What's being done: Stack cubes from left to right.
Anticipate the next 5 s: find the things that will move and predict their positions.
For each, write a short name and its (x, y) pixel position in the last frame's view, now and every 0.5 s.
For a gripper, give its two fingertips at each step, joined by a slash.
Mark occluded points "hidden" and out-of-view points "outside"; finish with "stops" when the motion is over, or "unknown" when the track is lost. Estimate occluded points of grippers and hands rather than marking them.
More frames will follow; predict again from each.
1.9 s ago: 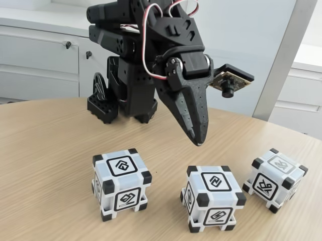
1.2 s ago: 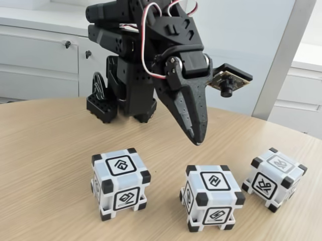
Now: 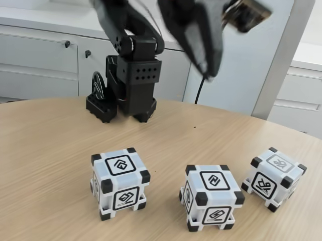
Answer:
white cube with crossed symbol: (275, 180) (275, 180) (275, 180) (275, 180) (272, 178) (270, 177) (261, 176) (218, 170) (175, 164) (126, 148) (114, 139)
black robot gripper: (208, 80)/(213, 76) (231, 116)/(245, 123) (240, 128)/(316, 162) (260, 127)/(320, 163) (254, 145)/(304, 183) (254, 162)/(292, 195) (246, 161)/(282, 194) (208, 160)/(238, 189) (170, 159)/(195, 185) (126, 149)/(138, 171) (111, 140)/(128, 162)

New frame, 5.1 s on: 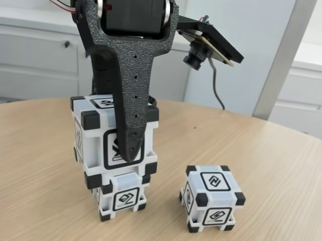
white cube with crossed symbol: (114, 139) (119, 146) (121, 146) (123, 147) stops
black robot gripper: (110, 140)/(129, 161) (112, 143)/(136, 168) (111, 142)/(142, 170) (111, 141)/(148, 172) (110, 140)/(154, 174) (118, 80)/(170, 83) (160, 84)/(206, 96) (197, 109)/(237, 123) (190, 157)/(221, 203) (203, 170)/(249, 219) (213, 165)/(260, 211)

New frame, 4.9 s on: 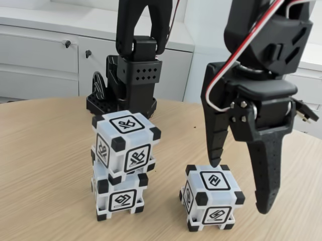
white cube with paperclip symbol: (212, 197) (212, 197) (212, 197) (212, 197) (212, 197) (212, 197) (212, 197) (215, 190) (218, 183) (242, 143) (252, 49)
black robot gripper: (214, 167)/(263, 213) (205, 157)/(248, 204) (206, 161)/(250, 208) (208, 164)/(254, 209) (210, 161)/(256, 205) (203, 169)/(243, 212) (201, 171)/(236, 214) (202, 169)/(235, 211) (203, 167)/(235, 207) (221, 133)/(264, 162) (223, 52)/(280, 47)

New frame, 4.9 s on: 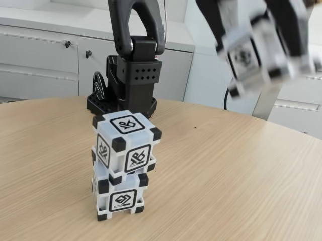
white cube with paperclip symbol: (267, 54) (193, 30) (140, 56) (133, 71) (132, 82) (131, 80) (131, 81) (131, 99) (132, 101) stops
black robot gripper: (235, 60)/(299, 56) (176, 23)/(205, 10) (128, 56)/(144, 65) (121, 72)/(138, 87) (121, 81)/(138, 100) (120, 80)/(134, 99) (120, 82)/(133, 100) (120, 82)/(137, 99) (120, 81)/(137, 96) (120, 81)/(137, 94) outside

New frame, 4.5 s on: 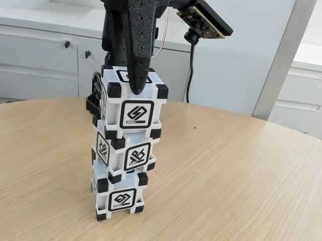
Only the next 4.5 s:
black robot gripper: (120, 81)/(137, 94) outside outside outside outside (233, 98)/(239, 95) (221, 118)/(226, 116) (209, 139)/(213, 137) (204, 147)/(208, 146) (204, 148)/(207, 146)

